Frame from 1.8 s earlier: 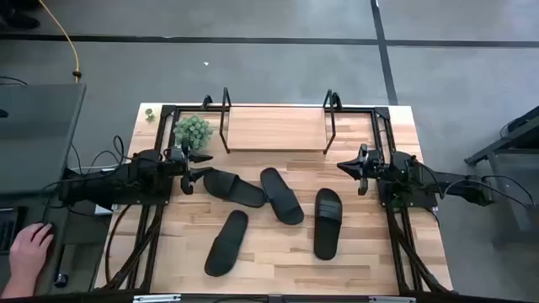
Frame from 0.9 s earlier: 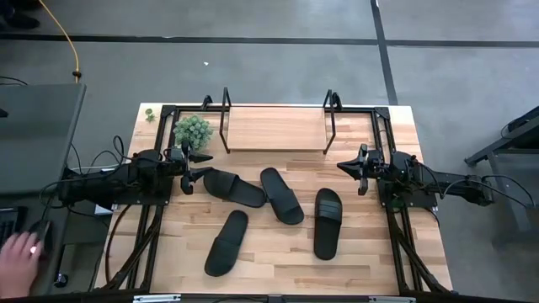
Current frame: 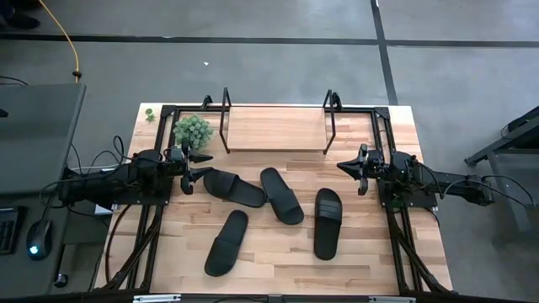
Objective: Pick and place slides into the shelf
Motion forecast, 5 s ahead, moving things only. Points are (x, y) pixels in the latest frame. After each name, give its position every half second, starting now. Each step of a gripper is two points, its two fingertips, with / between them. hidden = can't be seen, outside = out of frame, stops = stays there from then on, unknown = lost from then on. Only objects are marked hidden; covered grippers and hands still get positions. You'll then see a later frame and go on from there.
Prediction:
robot's left gripper: (213, 159)/(213, 168) (213, 159)/(213, 168) (213, 159)/(213, 168) (213, 159)/(213, 168) (213, 159)/(213, 168) (213, 159)/(213, 168) (213, 159)/(213, 168) (213, 159)/(213, 168) (213, 158)/(213, 167) (211, 154)/(212, 163) (205, 146)/(205, 155)

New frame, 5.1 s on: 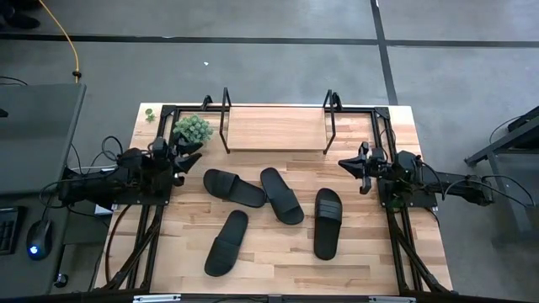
robot's left gripper: (201, 144)/(201, 153) (203, 147)/(201, 156) (203, 147)/(201, 156) (202, 147)/(200, 155) (198, 145)/(197, 154) (213, 134)/(213, 144) (221, 136)/(222, 146) stops
robot's right gripper: (338, 164)/(338, 163) (342, 163)/(342, 156) (342, 159)/(343, 147) (352, 162)/(349, 149) (361, 149)/(361, 134) (343, 144)/(347, 129) (334, 179)/(339, 162) (339, 210)/(344, 195) (334, 223)/(338, 210) (329, 229)/(332, 217) (325, 227)/(329, 215)

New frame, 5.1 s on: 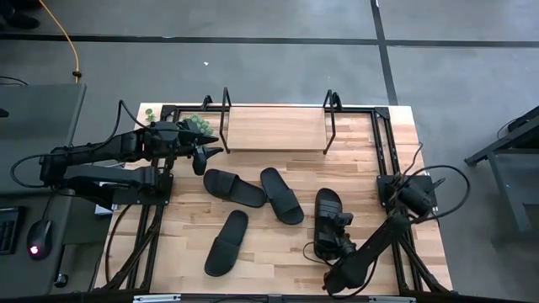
black slide sandal: (328, 224) (328, 224) (327, 222) (325, 214) (325, 213) (324, 210) (325, 202) (324, 185) (320, 165) (309, 143) (307, 125)
robot's right gripper: (325, 225)/(329, 214) (331, 215)/(335, 205) (330, 211)/(335, 202) (330, 204)/(333, 199) (332, 202)/(332, 202) (330, 198)/(330, 198) (331, 188)/(331, 188) (330, 170)/(330, 170) (324, 148)/(324, 148) (313, 126)/(313, 126) (311, 108)/(311, 108)

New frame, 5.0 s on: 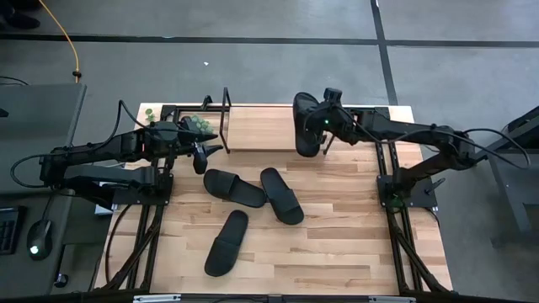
black slide sandal: (307, 125) (307, 121) (310, 122) (313, 126) (316, 128) (316, 128) stops
robot's right gripper: (311, 108)/(311, 108) (310, 106)/(310, 106) (311, 111)/(311, 111) (315, 112)/(315, 112) (316, 114)/(316, 114) (319, 114)/(319, 114) (318, 116)/(318, 116) (318, 120)/(318, 116) (319, 120)/(319, 116) (316, 124)/(316, 120) (309, 135)/(310, 131)

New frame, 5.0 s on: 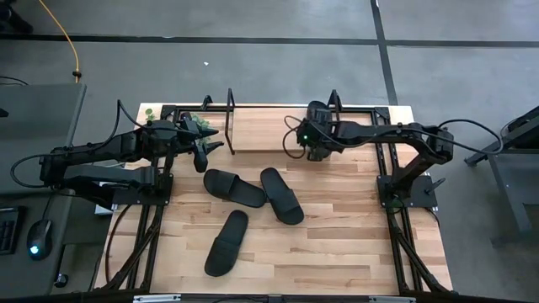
robot's left gripper: (219, 132)/(223, 142) (219, 132)/(223, 142) (220, 133)/(224, 142) (224, 149)/(224, 158) (214, 153)/(216, 162) (206, 153)/(210, 161) (211, 158)/(215, 165) (211, 165)/(215, 171) (208, 174)/(213, 178) (212, 178)/(216, 183) (214, 177)/(218, 182)
robot's right gripper: (309, 135)/(310, 131) (296, 147)/(297, 143) (286, 159)/(287, 154) (287, 159)/(288, 154) (287, 159)/(288, 155) (286, 169)/(286, 164) (286, 167)/(287, 163) (286, 167)/(286, 163) (283, 173)/(284, 169) (283, 181)/(283, 176) (280, 182)/(281, 178)

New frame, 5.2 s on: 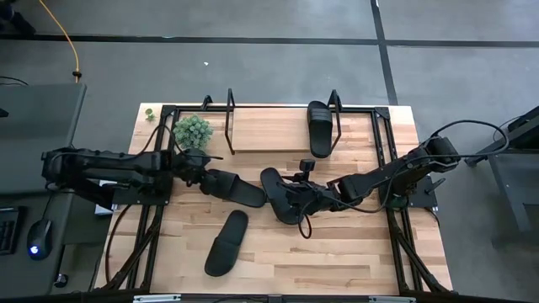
black slide sandal: (234, 189) (236, 189) (237, 190) (238, 190) (240, 192) (241, 192) (242, 191) (241, 190) (240, 185) (241, 180) (242, 179)
robot's left gripper: (215, 178)/(219, 182) (220, 179)/(224, 184) (221, 179)/(225, 184) (222, 180)/(224, 183) (223, 182)/(223, 182) (226, 182)/(226, 182) (226, 181)/(226, 181) (227, 181)/(227, 181) (225, 178)/(225, 178) stops
robot's right gripper: (280, 182)/(281, 178) (280, 182)/(281, 178) (280, 182)/(281, 178) (280, 182)/(281, 178) (281, 182)/(281, 178) (281, 182)/(282, 178) (278, 186)/(279, 181) (269, 190)/(269, 185) (269, 189)/(269, 184) (266, 192)/(266, 184) (260, 195)/(259, 186)

